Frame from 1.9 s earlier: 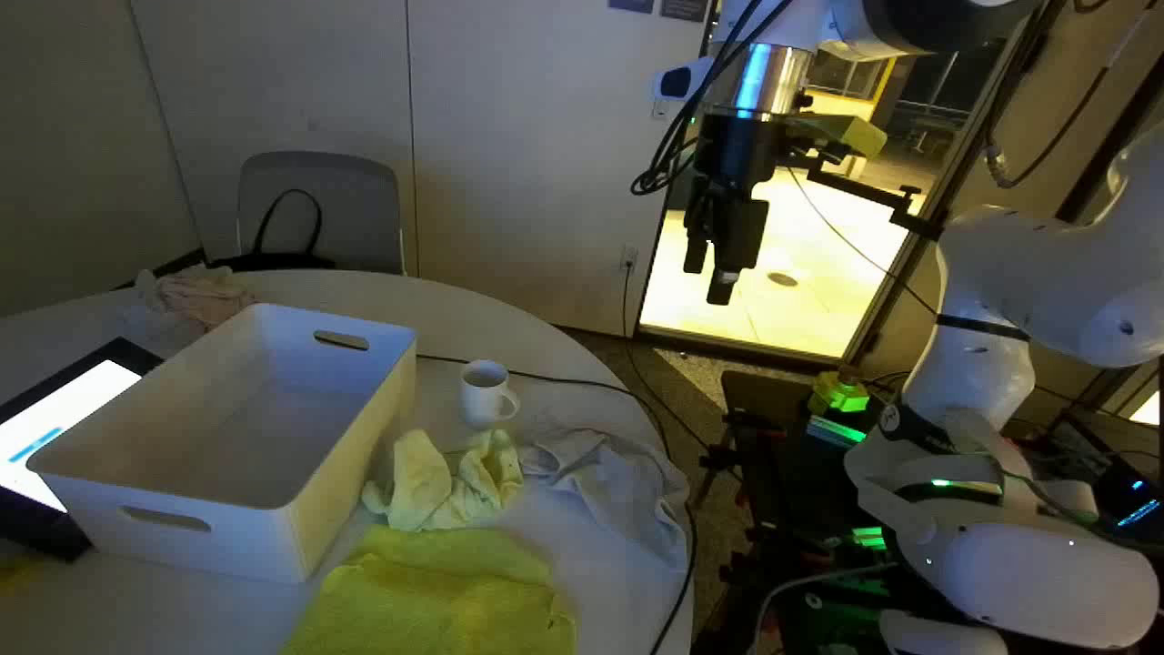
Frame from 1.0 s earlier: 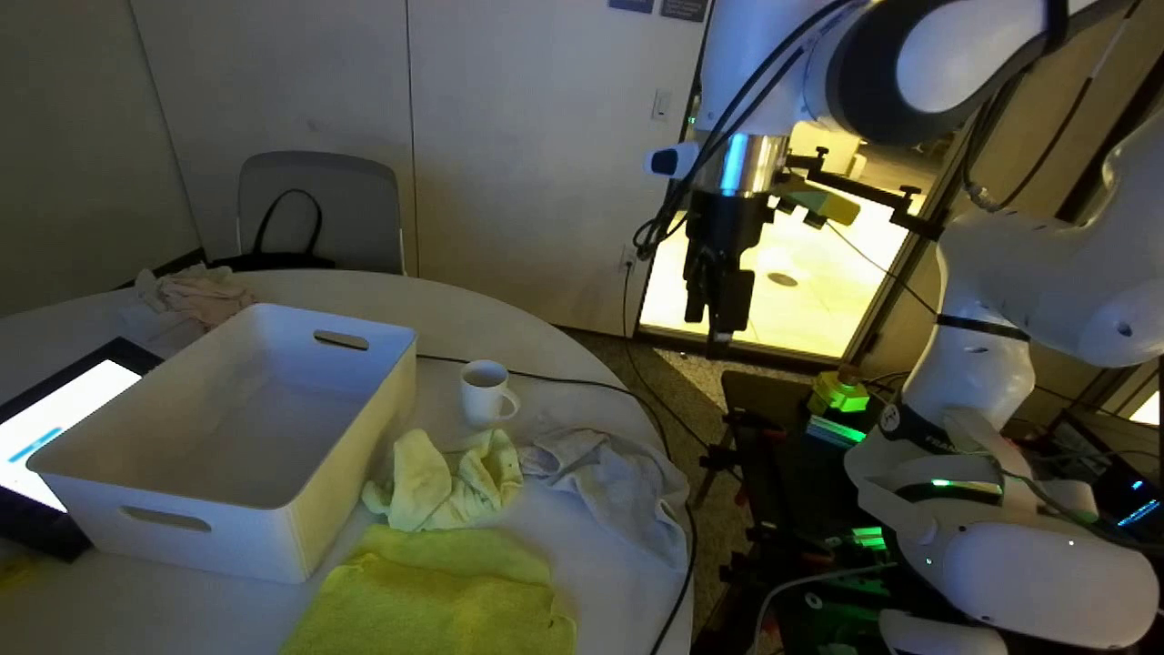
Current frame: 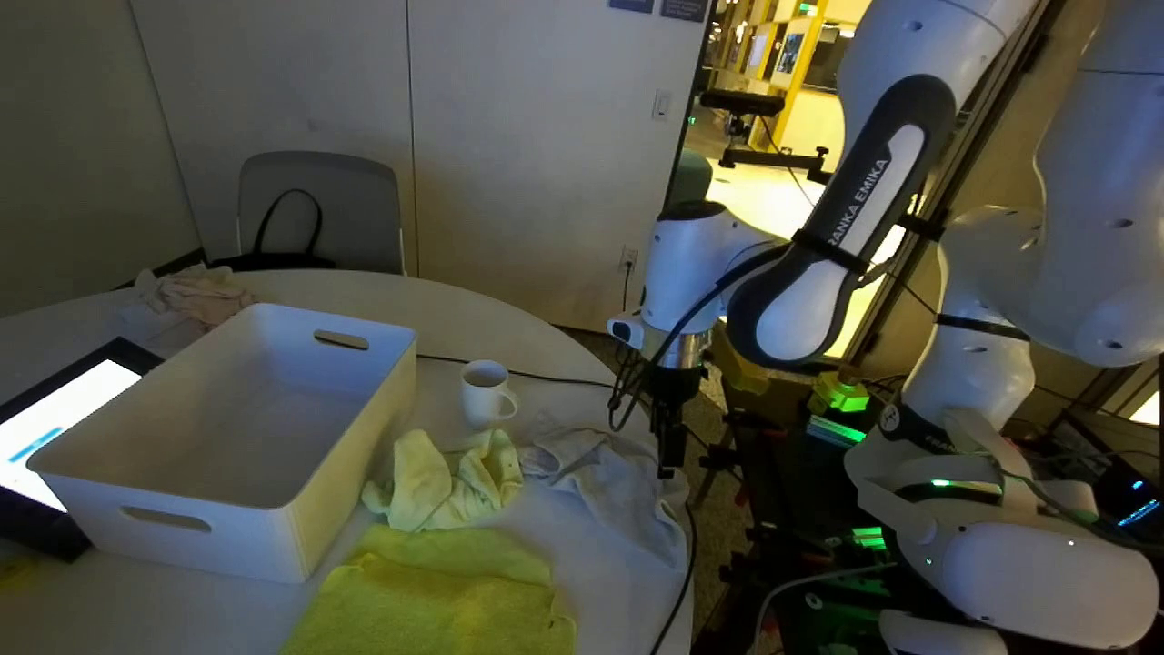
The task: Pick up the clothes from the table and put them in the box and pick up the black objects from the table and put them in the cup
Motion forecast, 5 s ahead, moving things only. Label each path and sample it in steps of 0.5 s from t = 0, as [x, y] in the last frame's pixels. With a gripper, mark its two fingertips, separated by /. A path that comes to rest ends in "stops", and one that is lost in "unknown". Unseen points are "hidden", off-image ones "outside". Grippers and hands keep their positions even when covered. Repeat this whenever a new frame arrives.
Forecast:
white cloth: [609, 484] [609, 484] [609, 484] [609, 484] [609, 484] [608, 484] [600, 468] [590, 427] [590, 424] [594, 431] [602, 439]
gripper: [655, 433]/[664, 475] [649, 457]/[650, 499] [649, 484]/[646, 526] [656, 492]/[650, 535] [654, 500]/[648, 531] [646, 512]/[645, 520] [632, 476]/[632, 476] [610, 403]/[610, 403] [601, 368]/[601, 368] [594, 355]/[594, 355] [624, 378]/[624, 378]

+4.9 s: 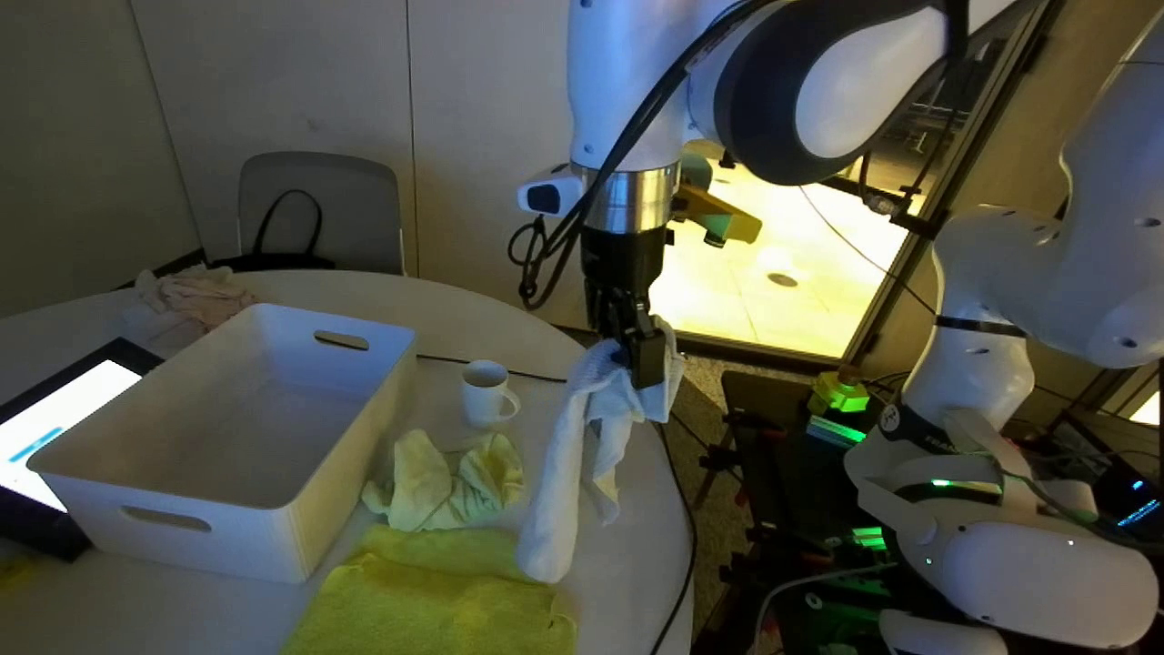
white cloth: [597, 437] [641, 454] [613, 474] [580, 491] [537, 474] [511, 424] [536, 382] [565, 366] [601, 405] [623, 447] [590, 488]
gripper: [617, 373]/[617, 373] [660, 403]/[661, 404] [633, 418]/[634, 418] [567, 437]/[568, 437] [515, 426]/[516, 427] [505, 347]/[505, 348] [538, 282]/[538, 283] [591, 306]/[591, 307] [647, 351]/[648, 353] [648, 403]/[650, 404] [590, 442]/[592, 443]

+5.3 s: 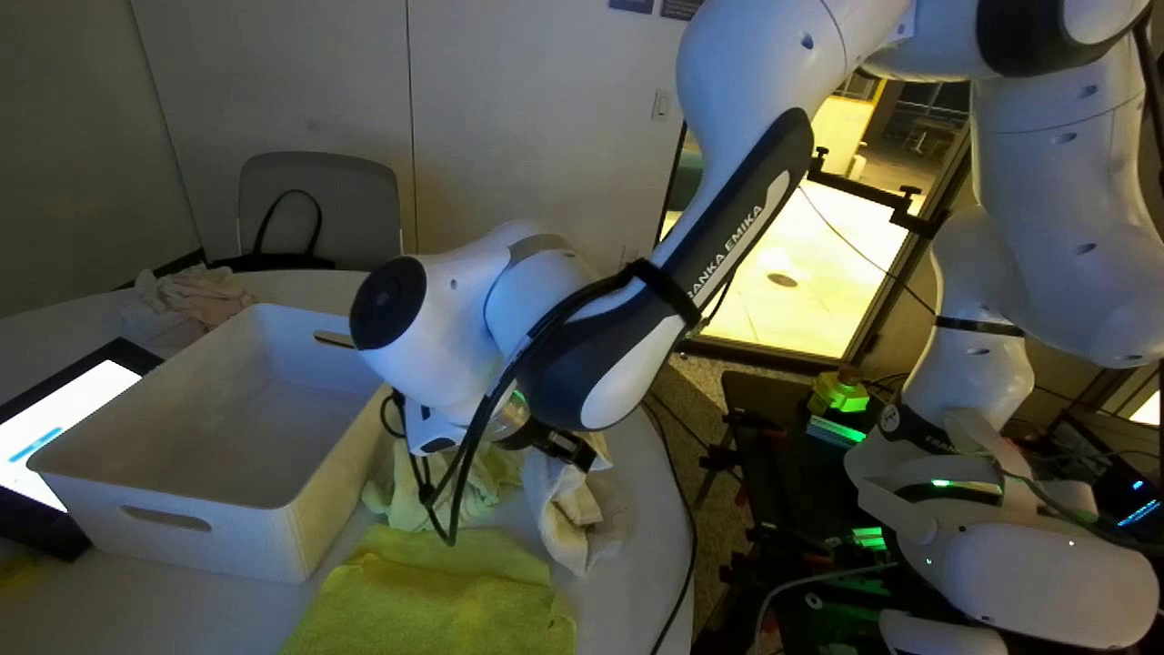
white cloth: [571, 502] [542, 531] [515, 542] stops
gripper: [554, 448]/[556, 449] [488, 485]/[490, 486] [458, 503]/[483, 512] [438, 495]/[500, 522] [518, 513]/[578, 542] [533, 505]/[580, 547] [529, 484]/[570, 528] [534, 499]/[575, 543] [532, 497]/[554, 523] [536, 496]/[538, 498] [511, 471]/[512, 473]

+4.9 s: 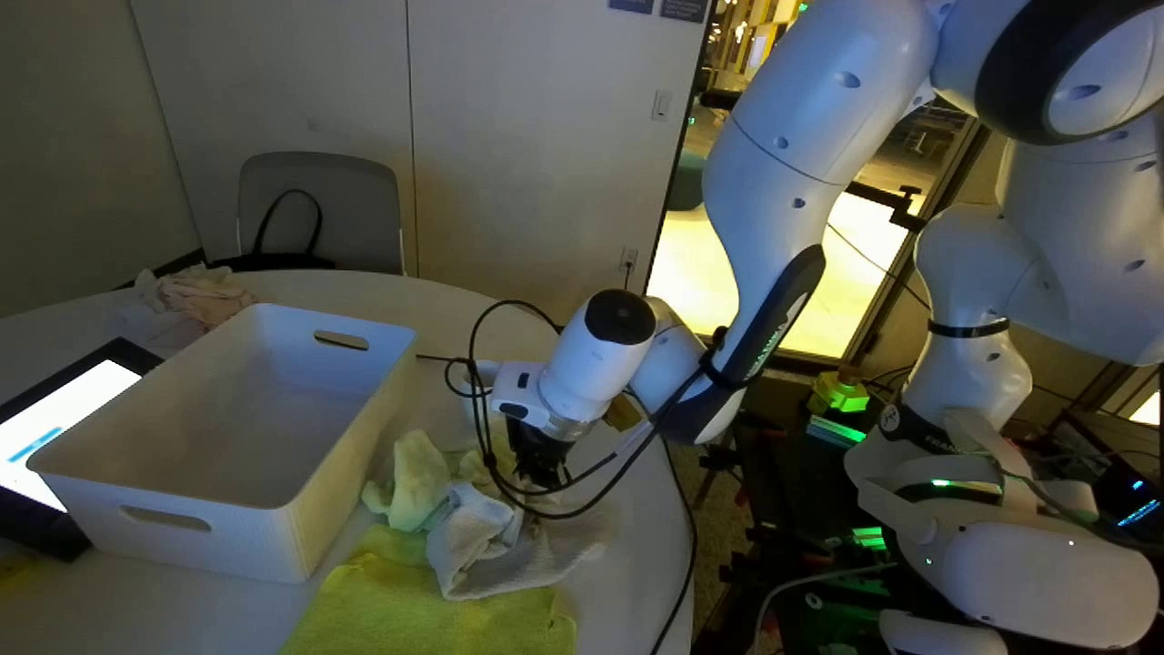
white cloth: [509, 540] [500, 536] [466, 504] [452, 462] [438, 420] [432, 390] [468, 359] [462, 370] [396, 384] [273, 394] [239, 364]
gripper: [520, 477]/[521, 479] [485, 459]/[486, 461] [445, 414]/[446, 416] [435, 357]/[436, 359] [439, 291]/[439, 294] [433, 233]/[433, 236] [473, 217]/[473, 220] [457, 219]/[457, 221] [404, 224]/[404, 226] [274, 220]/[273, 222] [193, 189]/[190, 191]

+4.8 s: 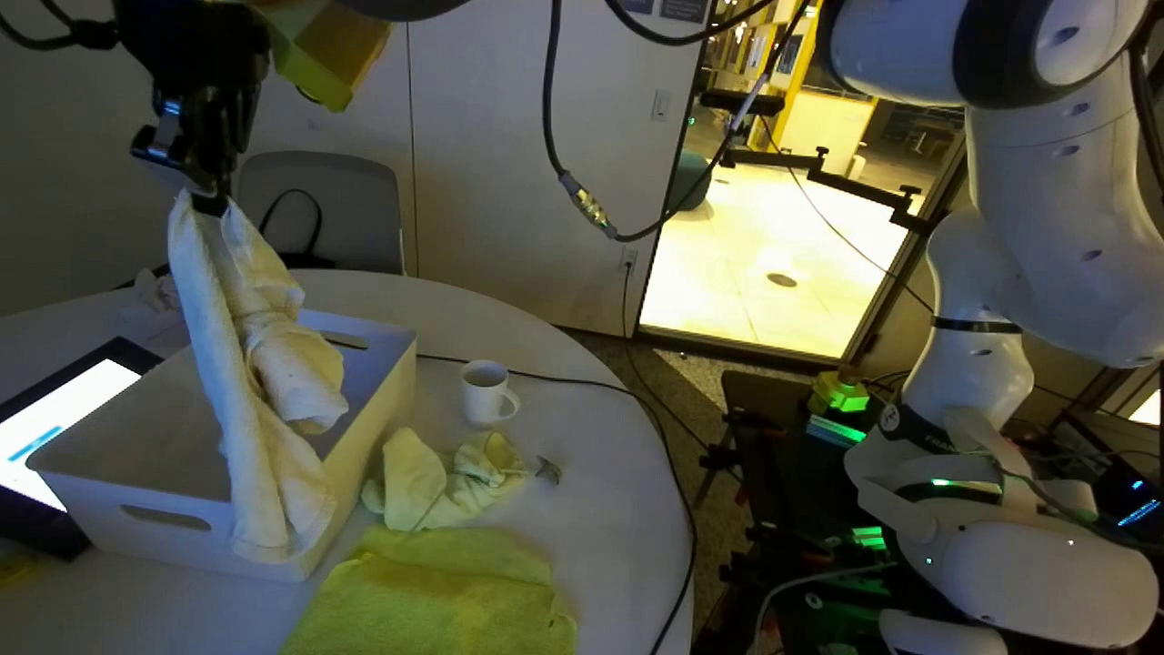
white cloth: [262, 368] [213, 360] [269, 353] [353, 438] stops
gripper: [214, 202]/[212, 205] [183, 177]/[180, 178] [262, 182]/[259, 184] [313, 170]/[272, 207] [349, 333]/[320, 390] [398, 391]/[386, 441] [417, 408]/[415, 456] [419, 416]/[414, 461] [397, 417]/[393, 460] [391, 420]/[386, 463] [383, 419]/[371, 464]

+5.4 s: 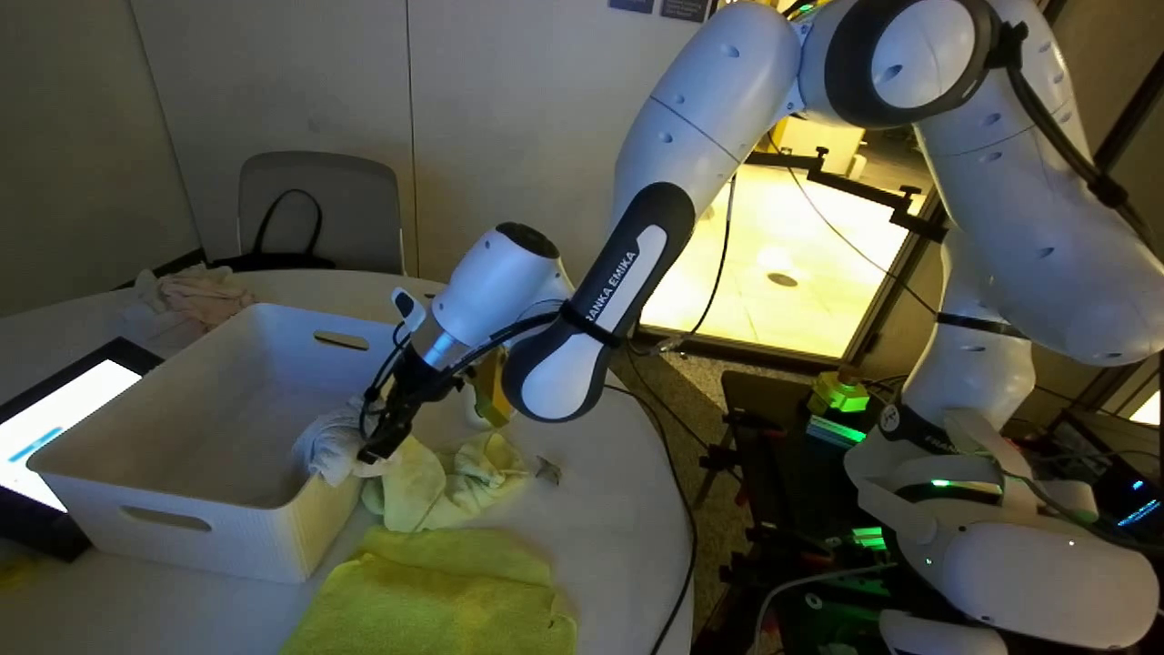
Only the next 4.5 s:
white cloth: [346, 442] [344, 440] [334, 434] [303, 432] [279, 439] [258, 449] [259, 490] stops
gripper: [379, 422]/[365, 460] [372, 434]/[367, 446] [359, 421]/[357, 428] [326, 395]/[324, 402] [296, 422]/[293, 429] [270, 422]/[266, 430] [281, 407]/[258, 447] [330, 375]/[303, 433] [456, 393]/[447, 444] [546, 422]/[542, 466]

